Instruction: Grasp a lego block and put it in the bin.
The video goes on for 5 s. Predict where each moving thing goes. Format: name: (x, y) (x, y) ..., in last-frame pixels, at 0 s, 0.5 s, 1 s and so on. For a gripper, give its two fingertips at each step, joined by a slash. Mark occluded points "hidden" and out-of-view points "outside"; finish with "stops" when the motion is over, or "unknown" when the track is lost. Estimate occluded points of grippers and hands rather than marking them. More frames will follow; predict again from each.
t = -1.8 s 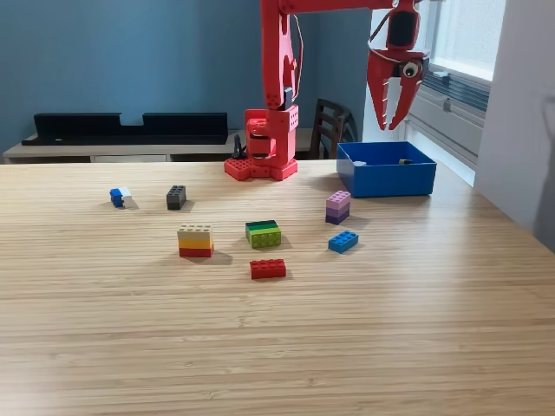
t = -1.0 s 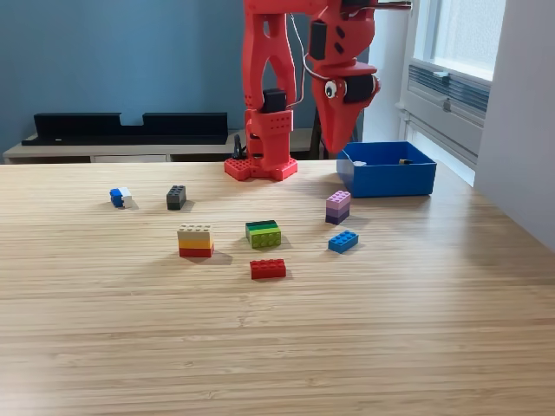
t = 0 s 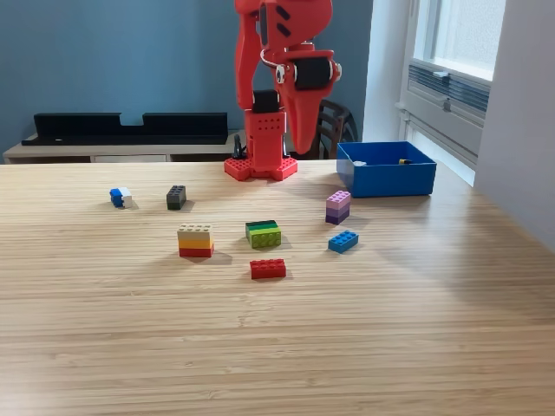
green lego stack: (263, 234) (263, 234) (263, 234) (263, 234) (263, 234) (270, 237) (307, 195) (343, 153) (390, 131) (387, 132) (386, 159)
gripper: (303, 156)/(303, 156) (278, 189)/(287, 198) (254, 203)/(262, 218) (255, 222)/(264, 241) (255, 239)/(260, 257) (255, 243)/(256, 253) (258, 218)/(257, 229) (323, 160)/(330, 166) (378, 138)/(391, 143) (375, 133)/(391, 136) (375, 132)/(399, 137)

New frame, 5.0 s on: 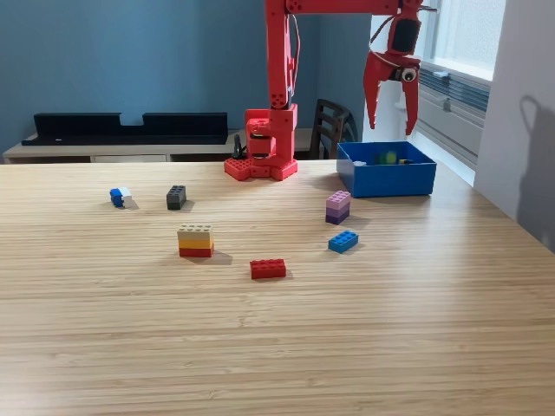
green lego stack: (386, 159) (376, 166) stops
gripper: (375, 132)/(399, 137) (380, 129)/(384, 129) (379, 133)/(379, 133) (345, 140)/(345, 140) (322, 140)/(322, 140) (279, 152)/(279, 152) (227, 162)/(227, 162) (194, 165)/(194, 165) (180, 170)/(180, 170) (183, 186)/(166, 193) (177, 177)/(159, 182)

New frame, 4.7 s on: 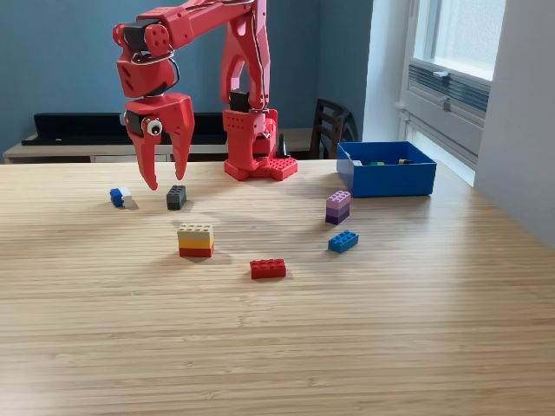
dark gray lego stack: (176, 198) (177, 198) (177, 198) (178, 198) (184, 196) (206, 172) (262, 128) (353, 124) (385, 128) (391, 140) (392, 155)
gripper: (178, 183)/(160, 189) (181, 180)/(163, 185) (189, 190)/(170, 195) (189, 199)/(171, 204) (191, 203)/(185, 204) (191, 183)/(184, 185) (258, 138)/(255, 139) (364, 125)/(369, 126) (378, 142)/(384, 144) (391, 132)/(397, 134) (393, 132)/(417, 136)

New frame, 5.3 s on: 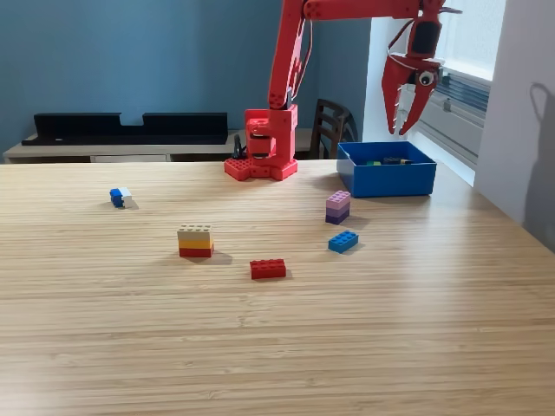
cream, yellow and red lego stack: (196, 241) (196, 241) (196, 241) (196, 241) (196, 241) (196, 241) (196, 241) (196, 241) (196, 241) (194, 243) (202, 231)
gripper: (395, 135)/(397, 136) (338, 165)/(338, 165) (295, 170)/(295, 170) (273, 167)/(273, 167) (233, 164)/(232, 165) (191, 162)/(178, 168) (201, 202)/(191, 217) (206, 226)/(198, 246) (205, 241)/(200, 252) (201, 249)/(198, 254) (206, 237)/(203, 243)

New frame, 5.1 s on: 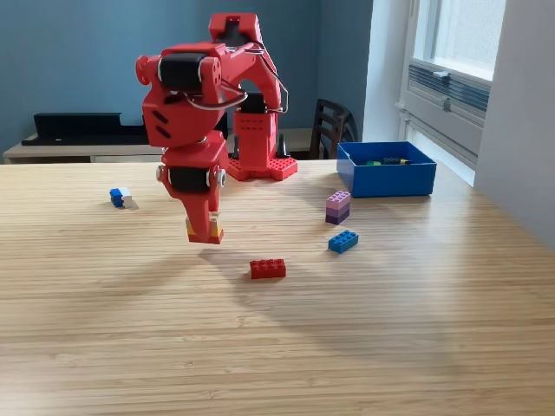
cream, yellow and red lego stack: (204, 228) (292, 182) (380, 137) (381, 155) (382, 166) hidden hidden hidden hidden hidden hidden
gripper: (212, 230)/(209, 235) (297, 184)/(297, 188) (379, 143)/(384, 145) (387, 131)/(394, 132) (387, 130)/(414, 137) (381, 138)/(381, 138) (296, 147)/(296, 147) (269, 144)/(269, 144) (244, 152)/(244, 152) (249, 181)/(250, 182) (260, 228)/(262, 241)

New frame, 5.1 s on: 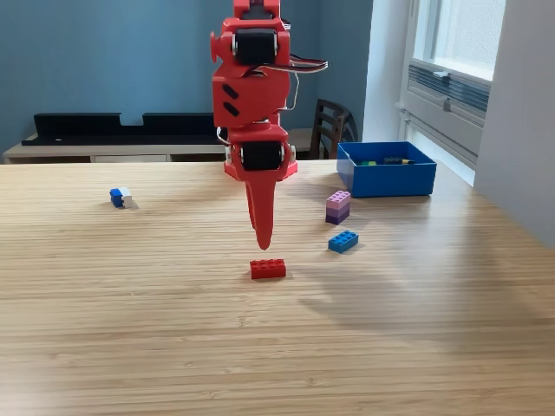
red lego brick: (268, 269) (268, 269) (268, 269) (300, 234) (331, 199) (362, 166) (387, 140) (402, 124) hidden hidden hidden
gripper: (259, 235)/(261, 250) (260, 265)/(262, 287) (261, 269)/(262, 279) (271, 266)/(271, 271) (281, 247)/(281, 253) (367, 163)/(371, 165) (402, 131)/(409, 132) (396, 127)/(403, 129) (394, 128)/(418, 133) (394, 134)/(394, 134) (344, 147)/(344, 147)

